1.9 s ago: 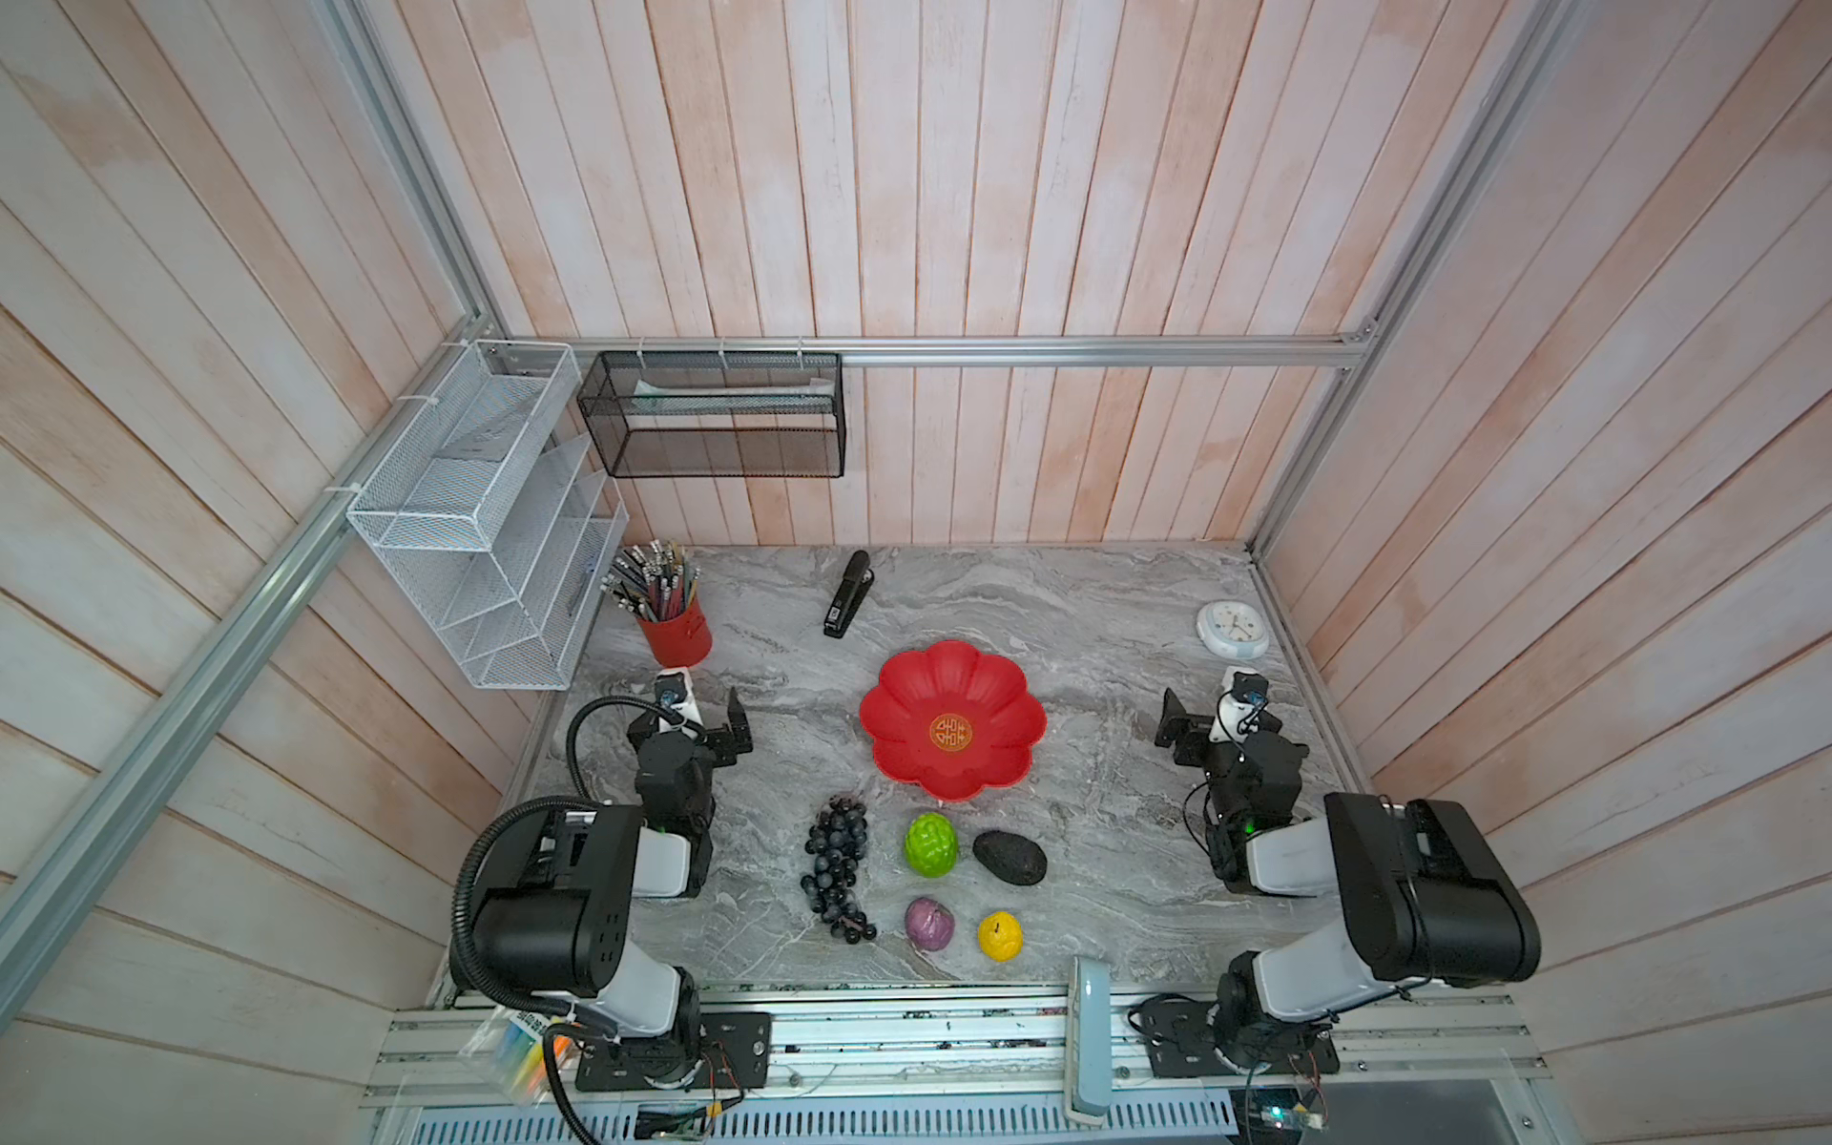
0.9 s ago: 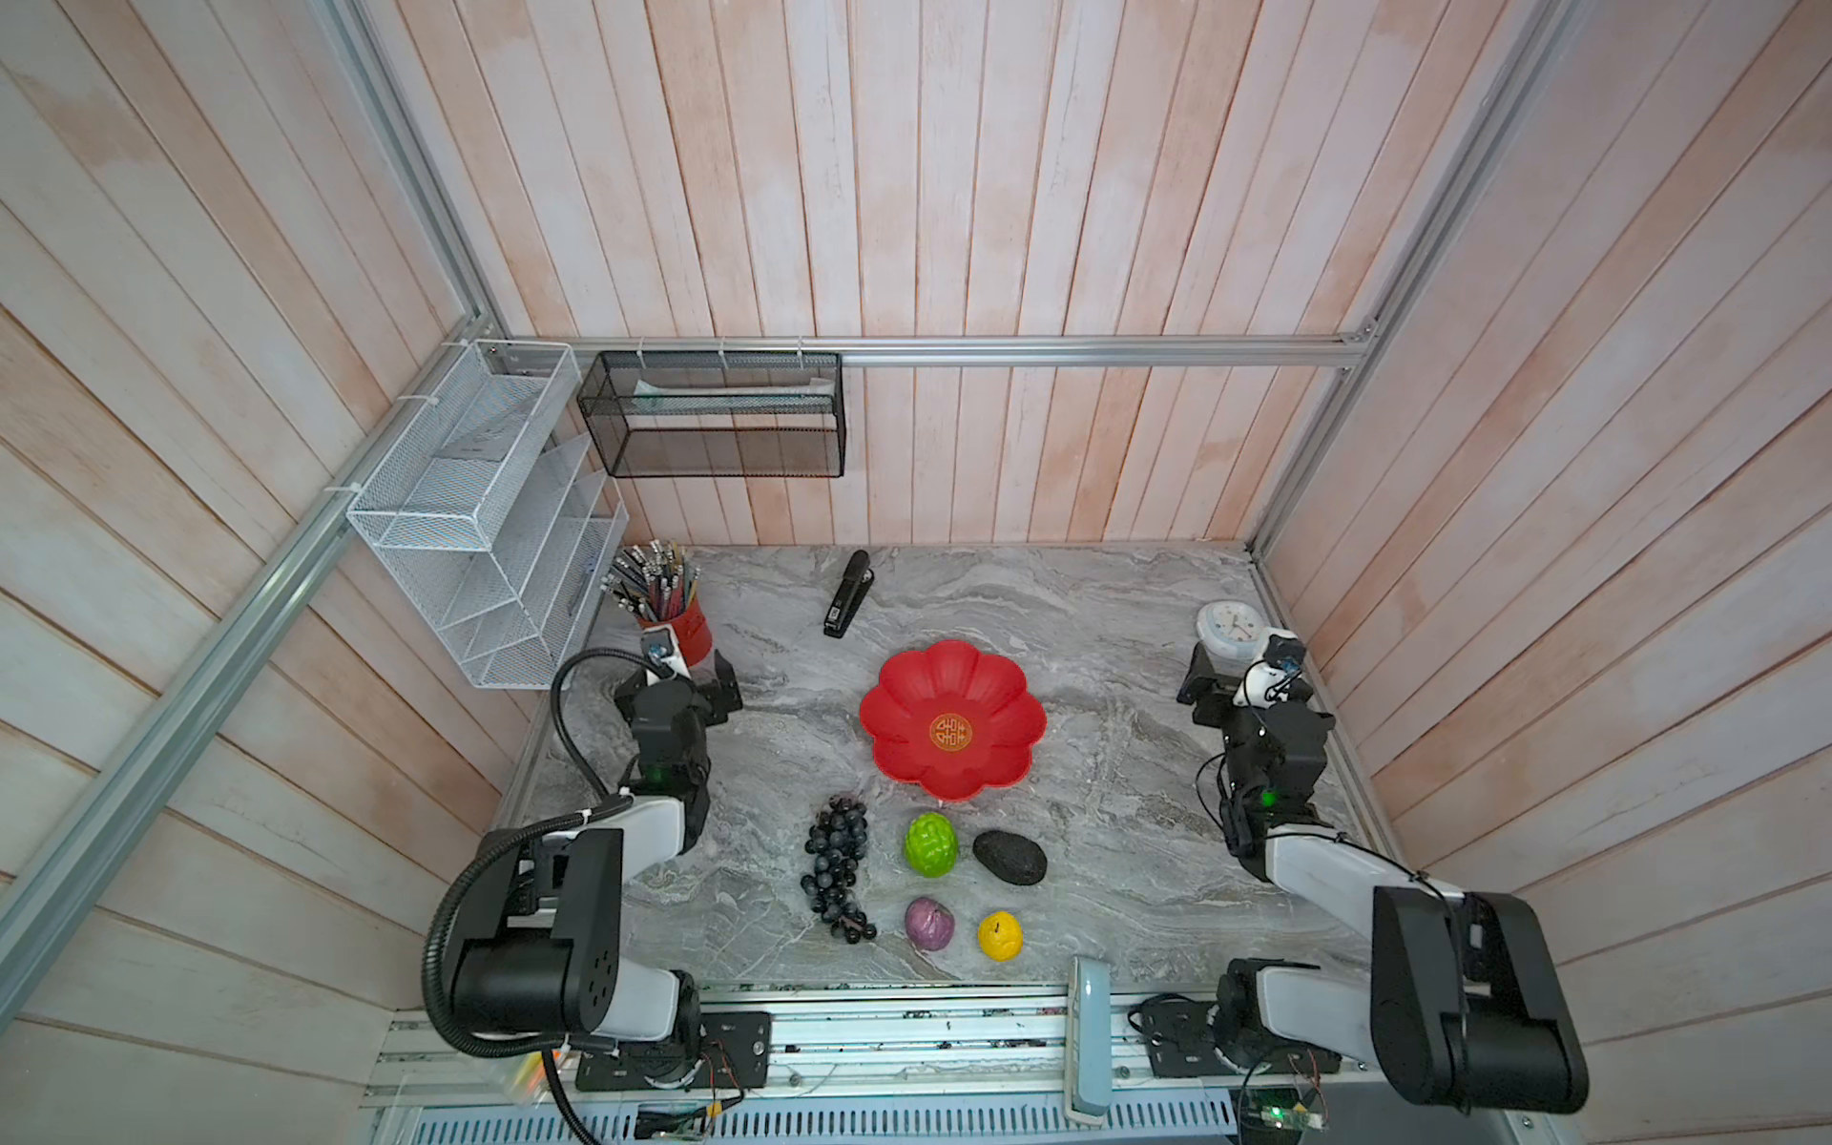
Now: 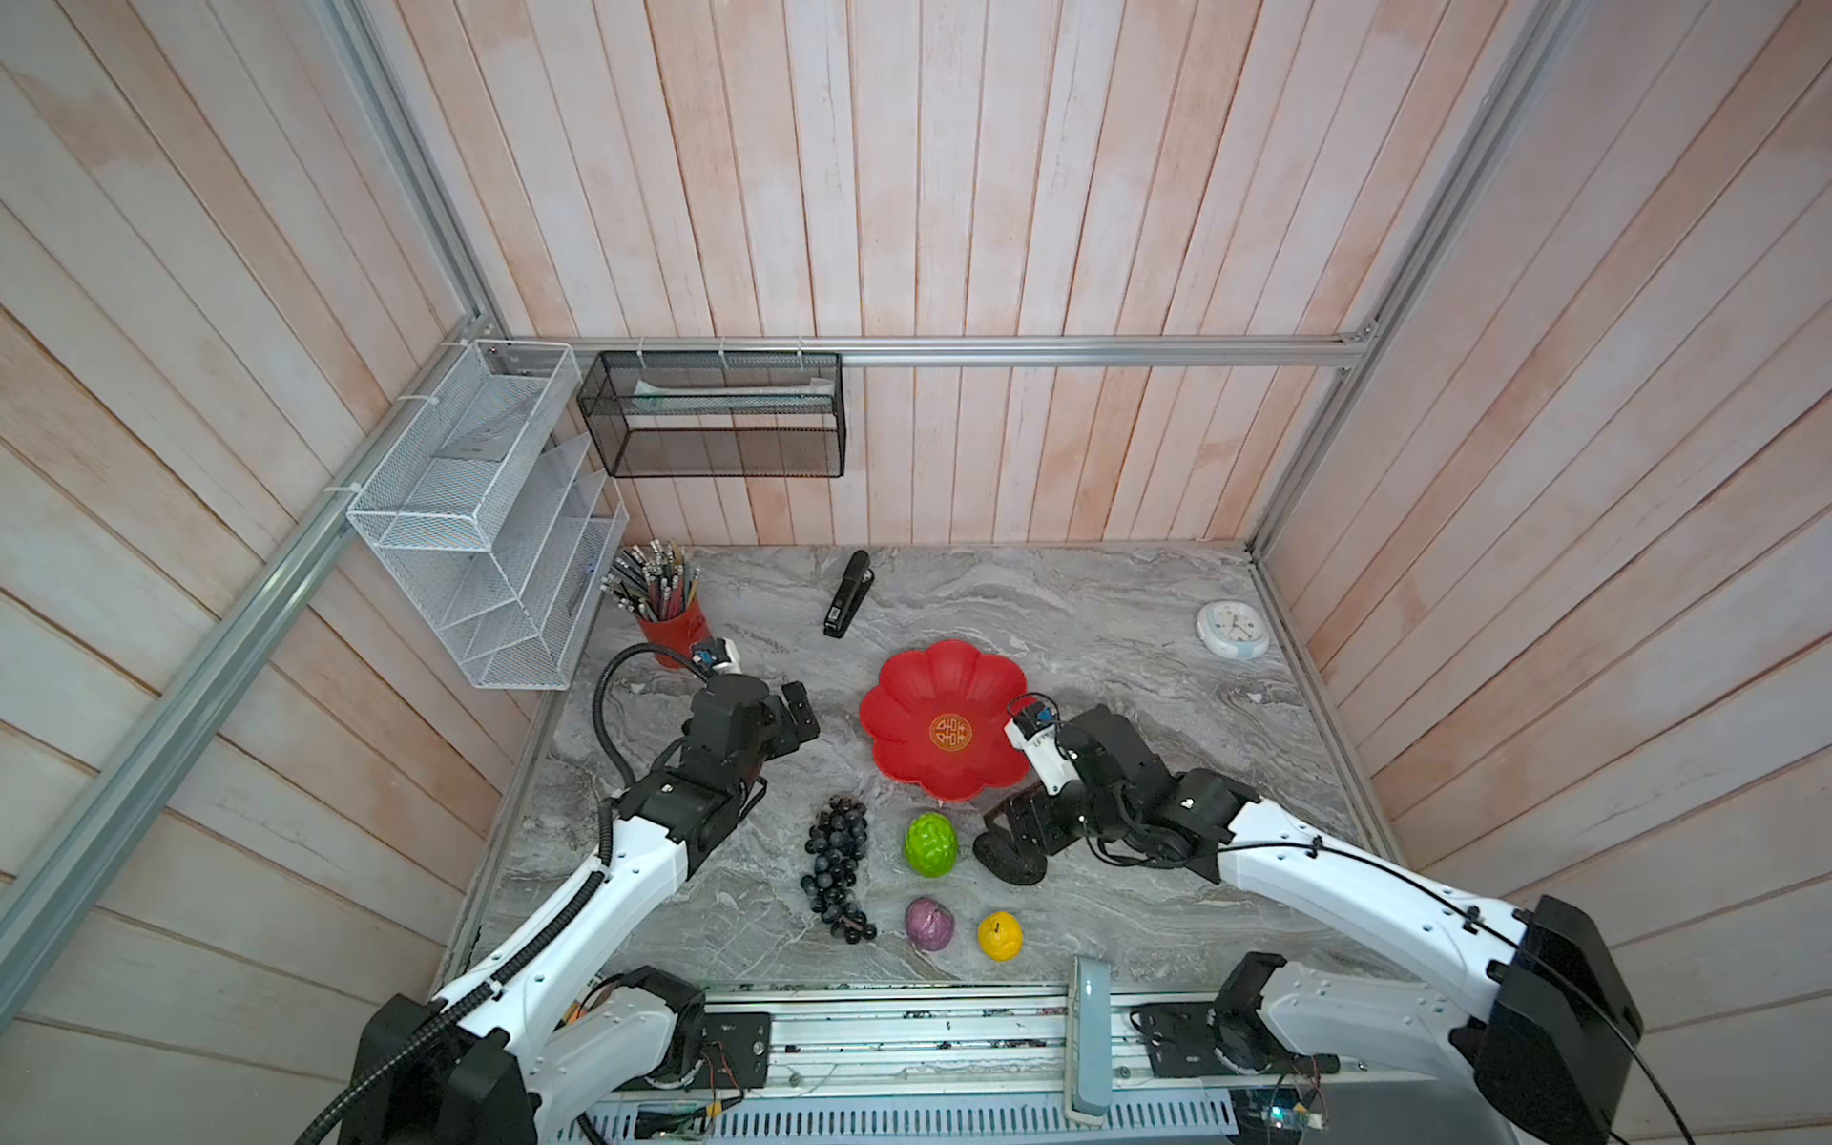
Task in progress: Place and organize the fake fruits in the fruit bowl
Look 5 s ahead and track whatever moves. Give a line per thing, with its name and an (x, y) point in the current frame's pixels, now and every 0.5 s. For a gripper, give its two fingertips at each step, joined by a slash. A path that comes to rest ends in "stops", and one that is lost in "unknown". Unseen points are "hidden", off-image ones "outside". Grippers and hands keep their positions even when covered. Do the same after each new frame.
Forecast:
dark avocado: (1011, 856) (1010, 856) (1004, 836) (1002, 750) (970, 704) stops
robot's left gripper: (733, 713)/(802, 689) (736, 716)/(803, 691) (737, 722)/(804, 696) (743, 723)/(808, 696) (741, 732)/(806, 702) (741, 731)/(807, 701) (769, 734)/(836, 714) (867, 793)/(938, 801) (894, 828)/(964, 846) (905, 835)/(958, 850) (908, 824)/(951, 834)
robot's right gripper: (988, 820)/(1034, 795) (987, 870)/(1033, 842) (996, 867)/(1025, 849) (990, 774)/(1021, 763) (960, 720)/(989, 711) (954, 716)/(983, 707) (949, 710)/(991, 694) (990, 694)/(1038, 679) (1023, 727)/(1073, 716) stops

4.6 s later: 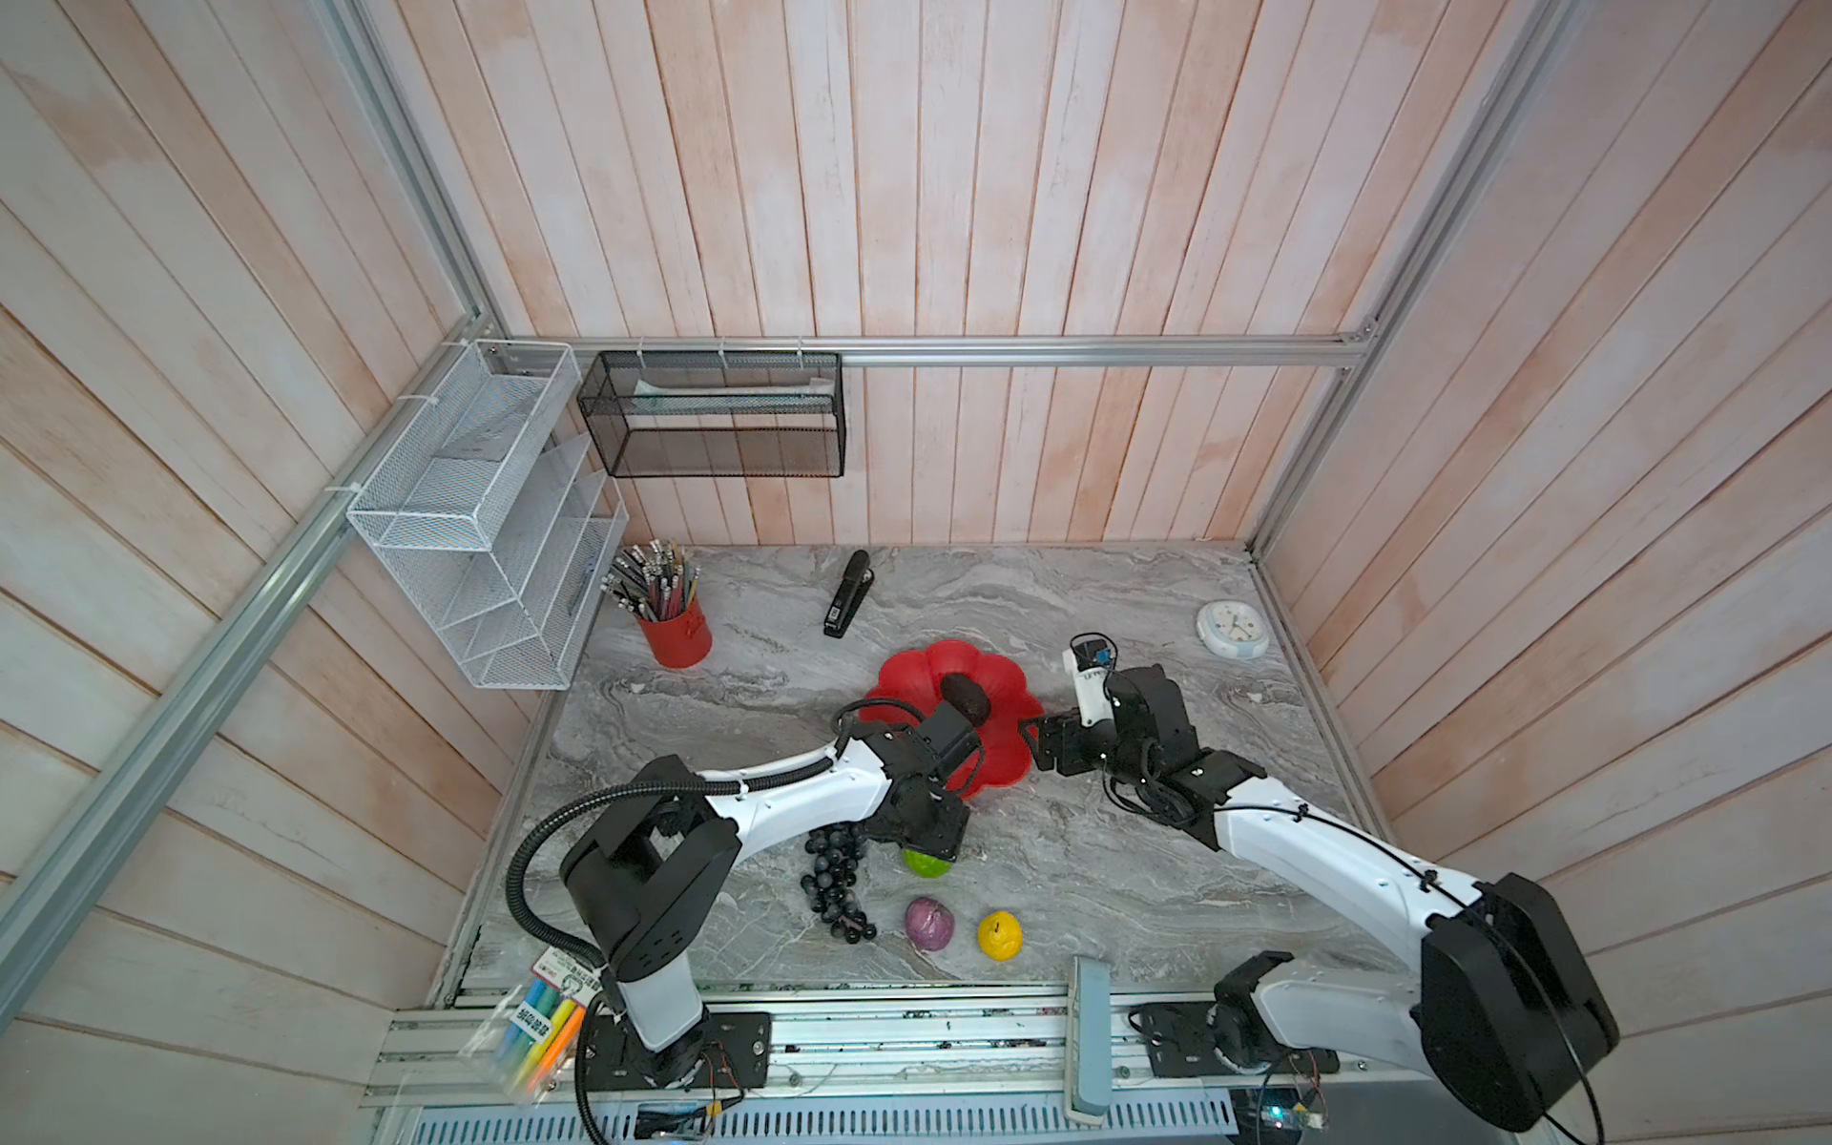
bumpy green fruit: (927, 844) (922, 819) (911, 764) (918, 719) (923, 705) stops
robot's left gripper: (910, 837)/(955, 850) (905, 812)/(949, 820) (898, 731)/(939, 731) (902, 706)/(940, 704) (903, 698)/(948, 694) (899, 686)/(948, 680) (863, 724)/(914, 718) (847, 722)/(900, 715) stops
robot's right gripper: (1021, 724)/(1070, 715) (1020, 715)/(1067, 706) (1014, 708)/(1059, 699) (1020, 707)/(1064, 697) (1021, 713)/(1066, 703) (1019, 724)/(1064, 713) (985, 837)/(1027, 814) (979, 938)/(1022, 907) (982, 942)/(1024, 910) (977, 942)/(1019, 907) (969, 951)/(1003, 917)

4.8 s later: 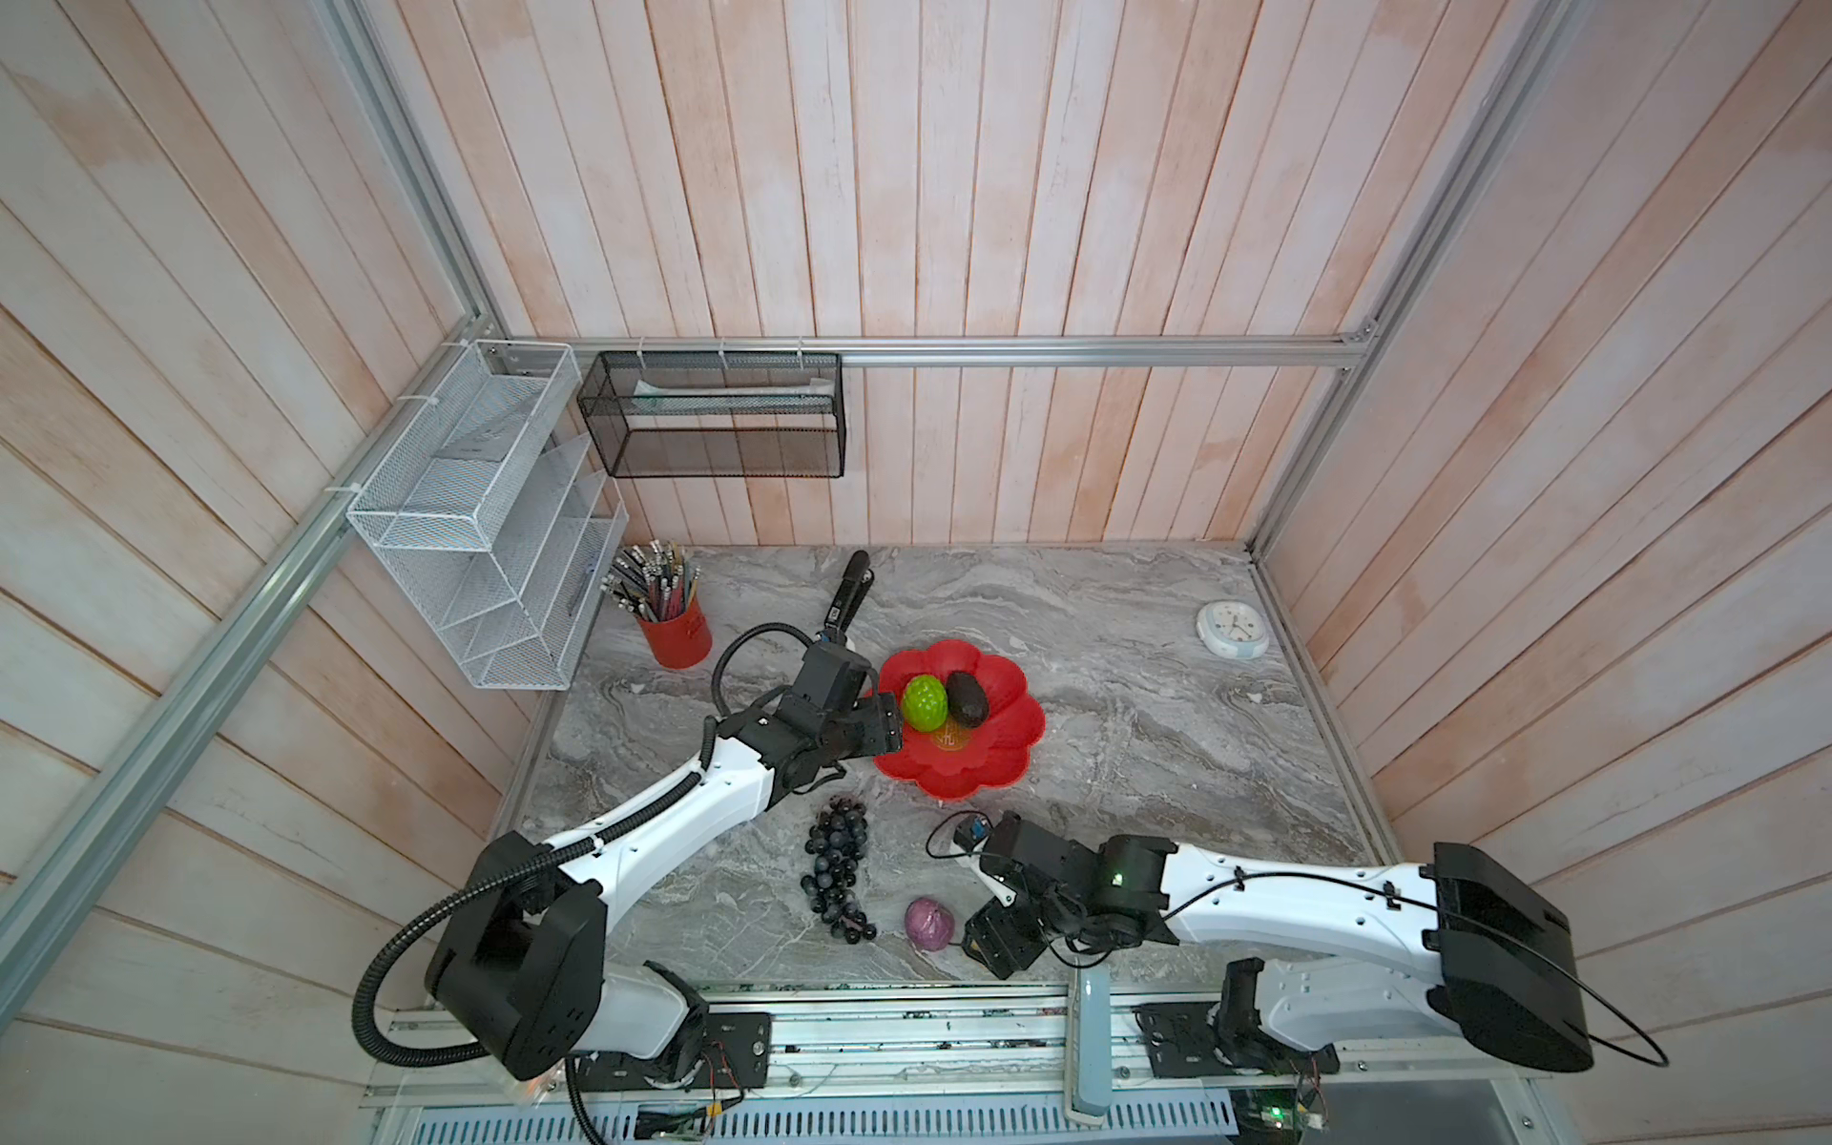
yellow lemon: hidden (988, 939) (989, 870) (999, 756) (987, 734) (974, 744) (966, 750) stops
robot's left gripper: (847, 725)/(899, 717) (845, 730)/(897, 721) (841, 726)/(893, 717) (820, 727)/(873, 714) (818, 733)/(870, 719) (817, 737)/(869, 724) (815, 737)/(867, 723) (819, 752)/(871, 740) (891, 843)/(946, 853) (891, 925)/(954, 947) (896, 939)/(948, 958)
robot's right gripper: (966, 947)/(1005, 910) (975, 951)/(1000, 924) (975, 902)/(999, 881) (1002, 725)/(1030, 720) (975, 735)/(1000, 733) (961, 739)/(985, 737) (958, 737)/(985, 737) (961, 727)/(997, 725) (973, 711)/(1010, 706) (976, 721)/(1015, 715) (981, 724)/(1020, 719)

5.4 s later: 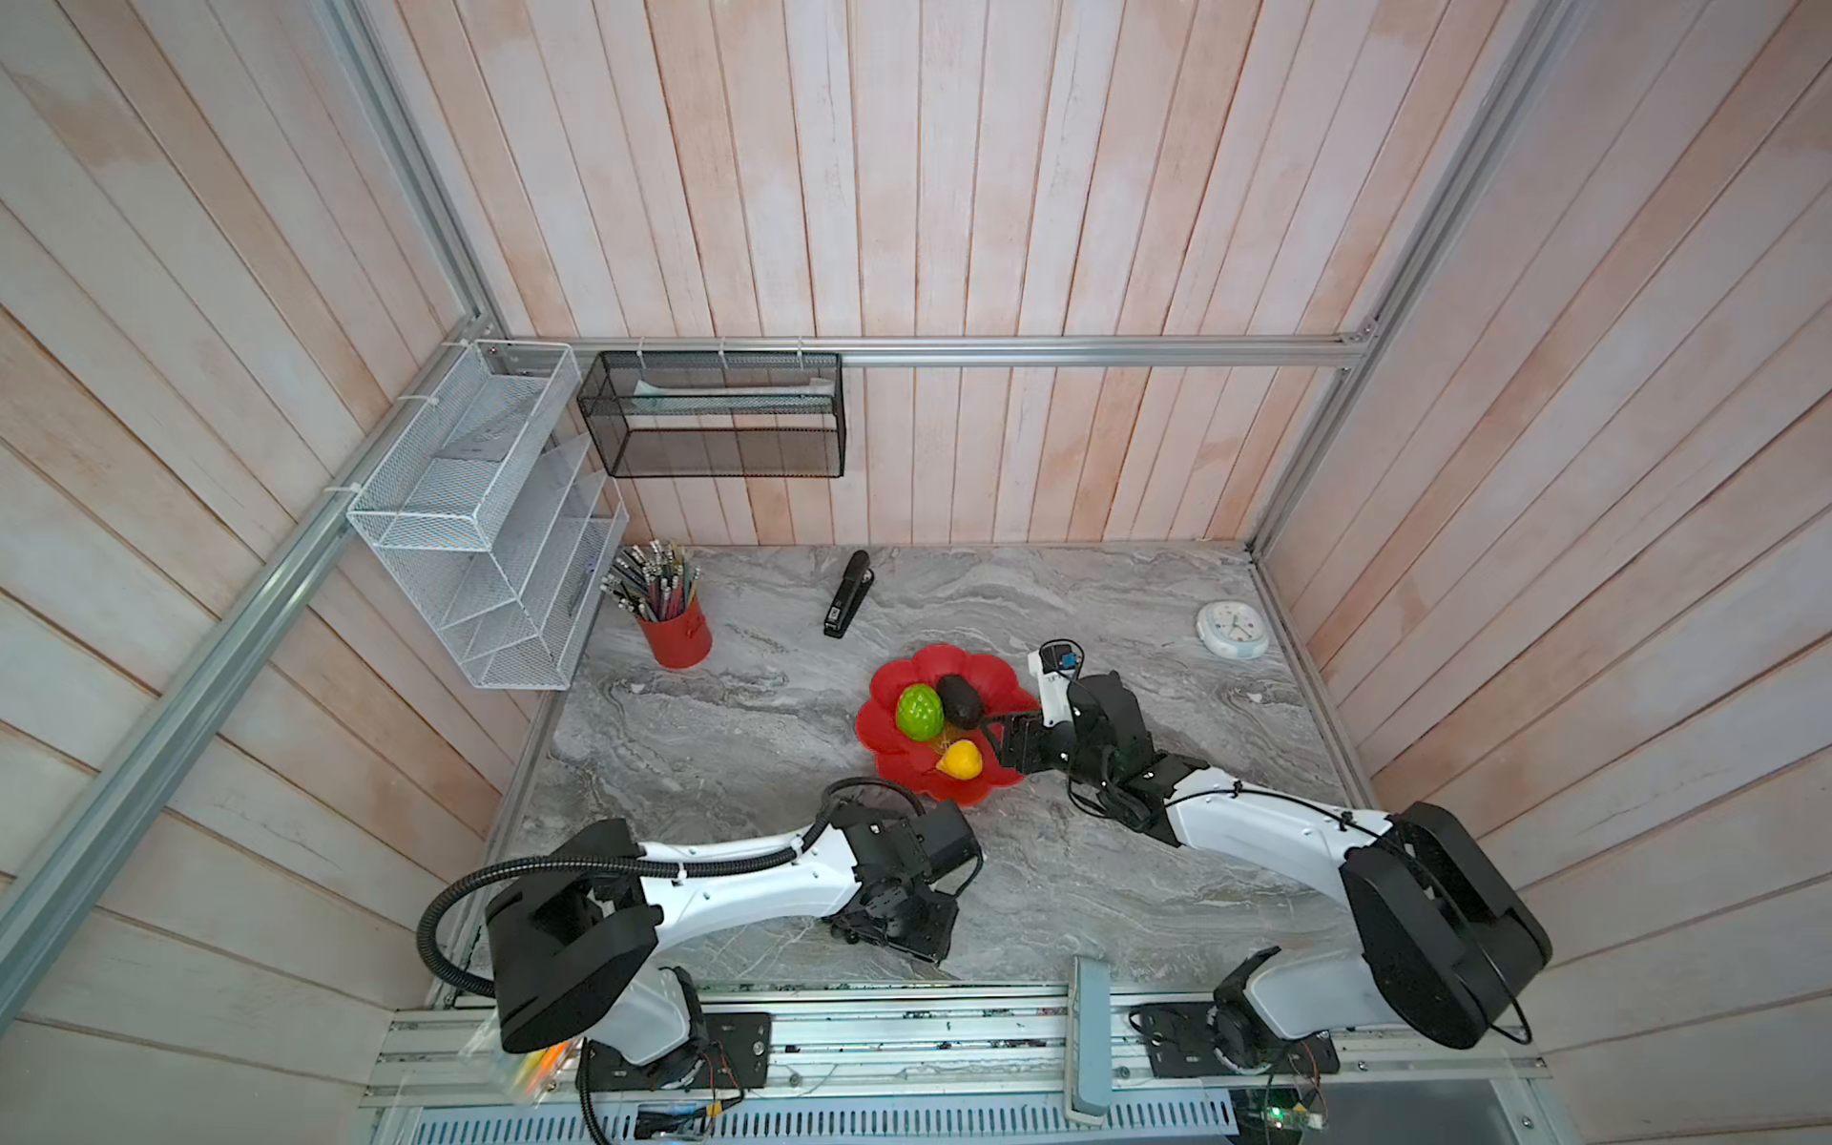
robot's left gripper: (906, 940)/(944, 954) (913, 783)/(948, 785) (914, 748)/(946, 753) (912, 754)/(944, 760) (911, 759)/(947, 766) (905, 748)/(953, 756) (866, 757)/(914, 759) (760, 778)/(817, 759) (736, 801)/(793, 773) stops
robot's right gripper: (982, 722)/(1021, 717) (987, 719)/(1025, 713) (995, 717)/(1035, 711) (999, 726)/(1039, 720) (1002, 724)/(1042, 718) (1003, 721)/(1043, 715) (986, 721)/(1020, 714) (855, 738)/(884, 720) (821, 793)/(849, 766) (824, 801)/(845, 778) (828, 795)/(831, 793)

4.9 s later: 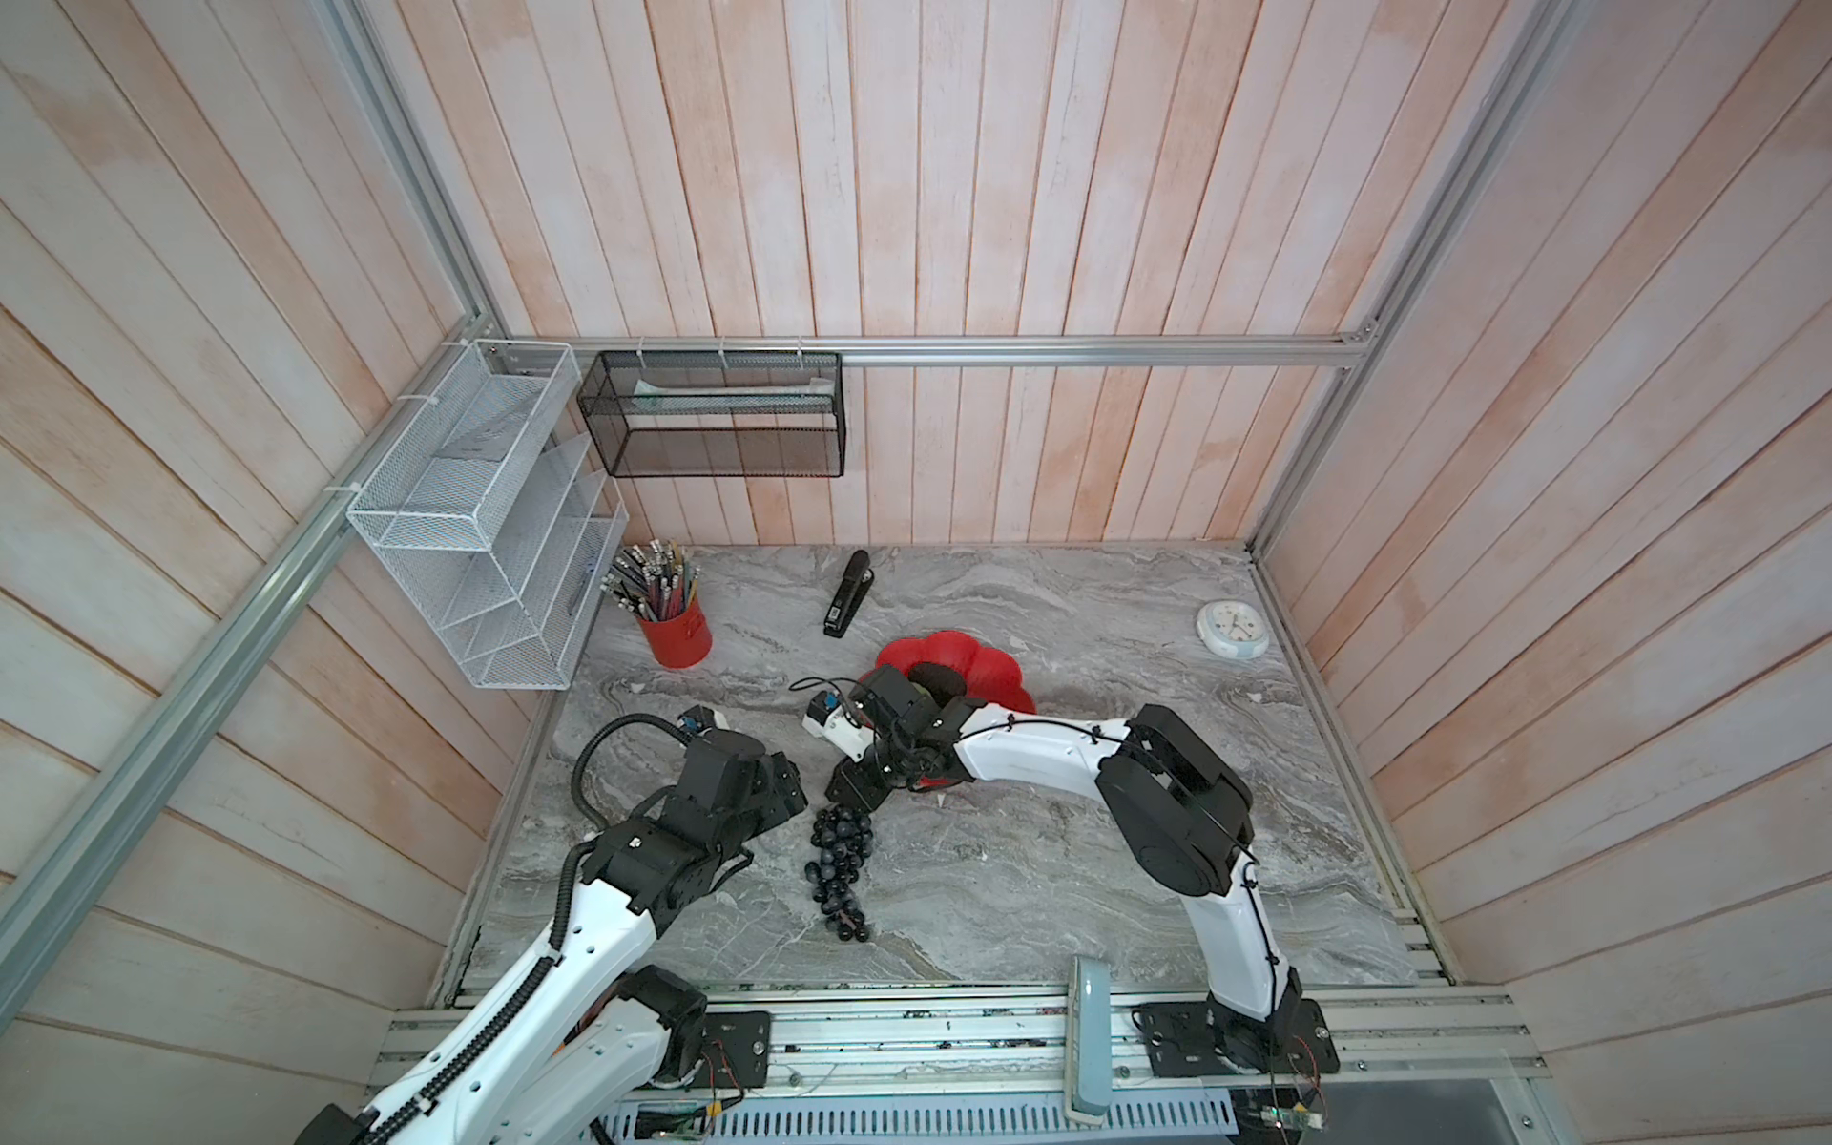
bunch of dark grapes: (839, 864) (840, 853) (847, 796) (872, 710) (923, 676) (914, 710) (894, 709) (884, 703) (883, 696) (894, 696) (902, 696)
robot's left gripper: (738, 799)/(795, 771) (737, 795)/(794, 768) (735, 792)/(793, 764) (740, 786)/(798, 759) (754, 775)/(811, 751) (760, 773)/(816, 749) (763, 771)/(819, 747) (763, 769)/(818, 745) (763, 769)/(819, 745) stops
robot's right gripper: (827, 798)/(833, 791) (829, 785)/(829, 784) (830, 740)/(831, 739) (866, 646)/(867, 645) (911, 623)/(912, 622) (900, 658)/(901, 657) (874, 658)/(875, 657) (875, 644)/(876, 644) (879, 634)/(880, 634) (906, 634)/(907, 634) (916, 641)/(917, 641)

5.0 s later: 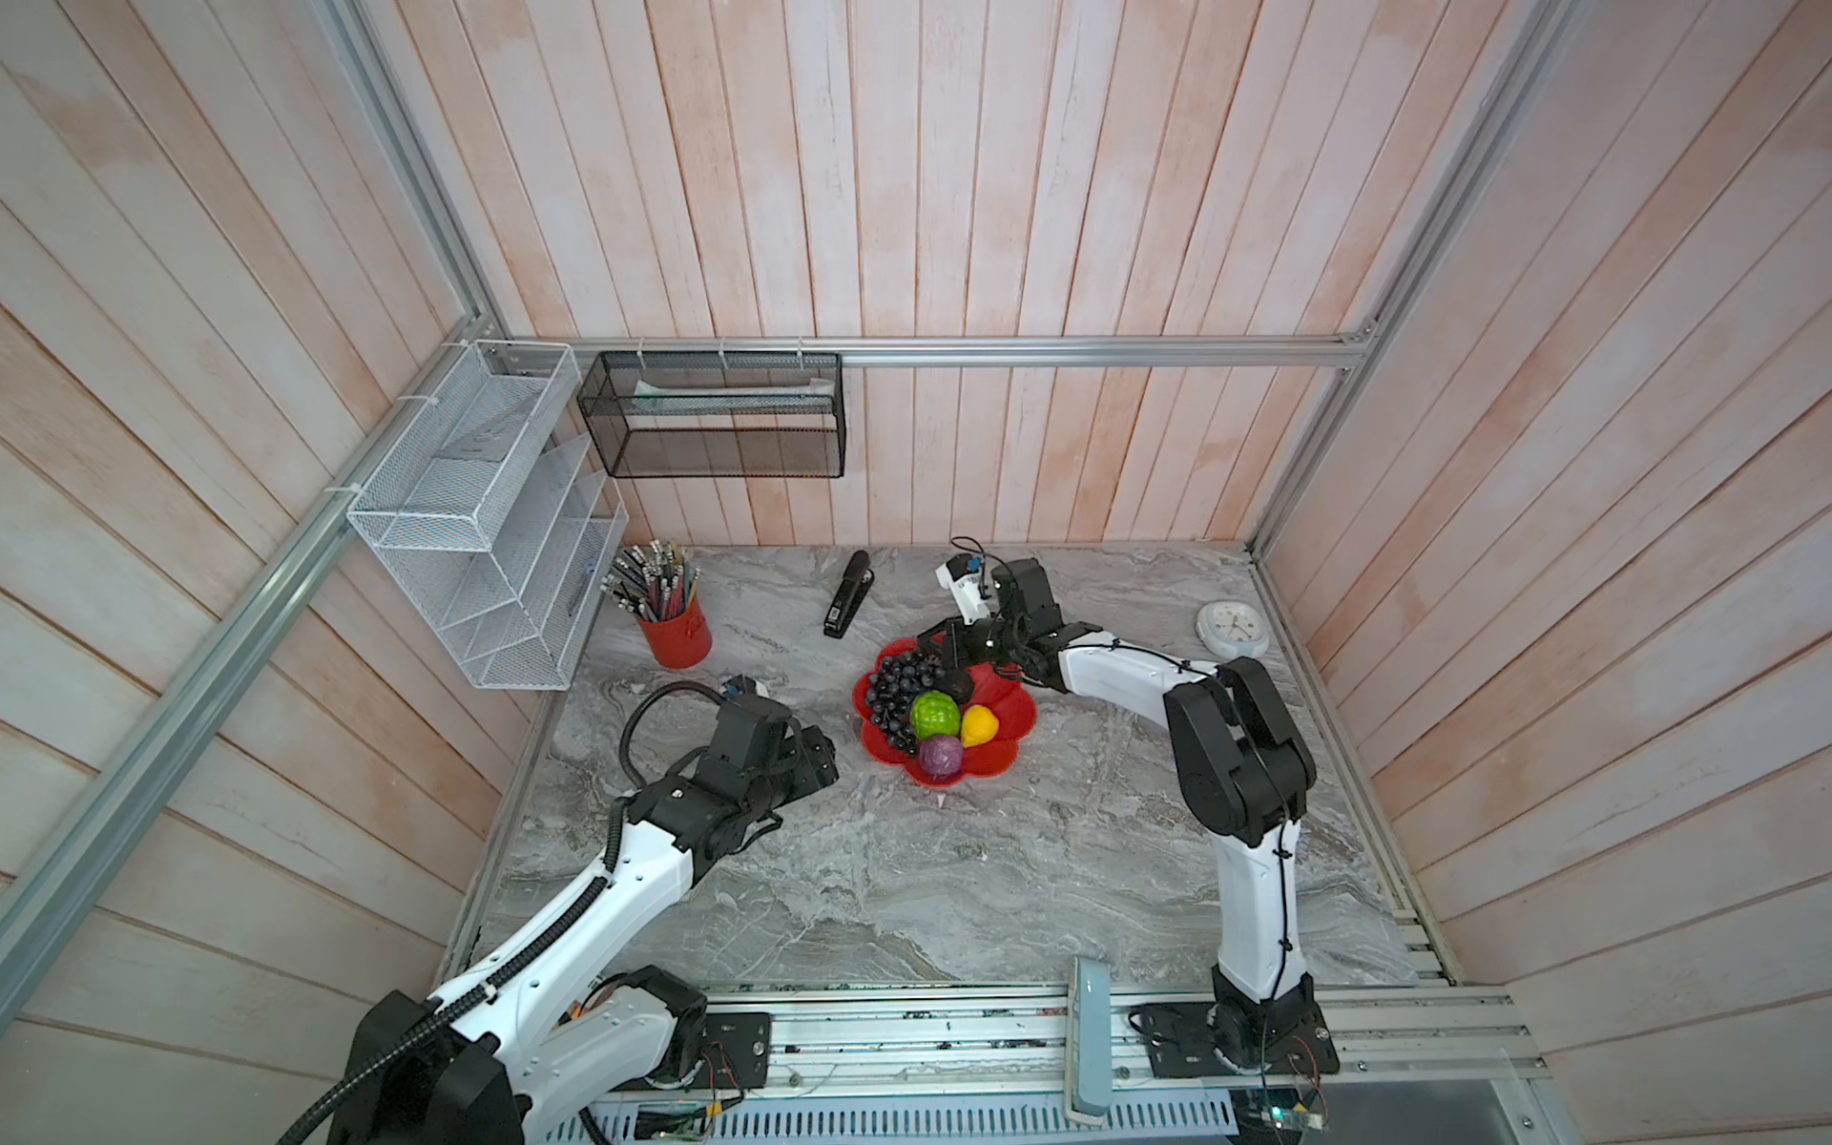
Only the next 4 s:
robot's left gripper: (778, 769)/(831, 747) (781, 767)/(835, 746) (797, 756)/(849, 735) (802, 755)/(854, 735) (806, 742)/(859, 724) (771, 637)/(842, 631) (682, 705)/(755, 699) (664, 706)/(733, 696) (663, 697)/(733, 688)
robot's right gripper: (916, 641)/(917, 641) (920, 644)/(923, 644) (928, 651)/(932, 650) (940, 661)/(949, 659) (951, 632)/(974, 626) (1073, 592)/(1145, 576) (1199, 692)/(1275, 704) (1173, 705)/(1241, 714) (1169, 693)/(1237, 698)

